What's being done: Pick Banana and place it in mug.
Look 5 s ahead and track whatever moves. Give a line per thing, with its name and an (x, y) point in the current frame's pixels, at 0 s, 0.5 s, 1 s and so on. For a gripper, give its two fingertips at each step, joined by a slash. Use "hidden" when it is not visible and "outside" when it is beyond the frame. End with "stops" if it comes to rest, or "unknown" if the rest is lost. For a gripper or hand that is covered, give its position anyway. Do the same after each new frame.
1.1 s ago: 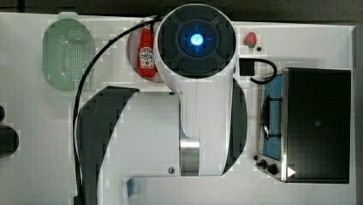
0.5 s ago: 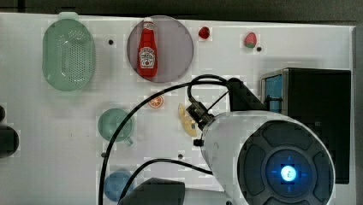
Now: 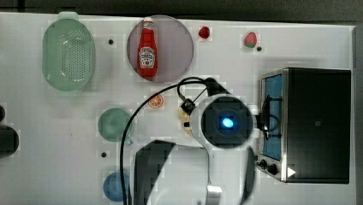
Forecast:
yellow peeled banana: (189, 120) (189, 120) (189, 120) (189, 120) (192, 118) (196, 114) (198, 110) (165, 113) (132, 115) (105, 117) hidden
gripper: (216, 135)/(192, 113) (205, 139)/(181, 130) (205, 127)/(181, 124) (201, 129)/(181, 128) (196, 126)/(187, 125) (206, 126)/(195, 125) (212, 133)/(198, 132) (165, 139)/(151, 137) (116, 151)/(105, 148) (112, 133)/(102, 130) (122, 139)/(104, 132)

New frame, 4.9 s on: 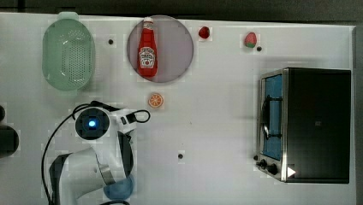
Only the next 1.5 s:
gripper: (120, 138)/(104, 132) (121, 131)/(96, 120) (132, 135)/(103, 117) (196, 146)/(166, 115)

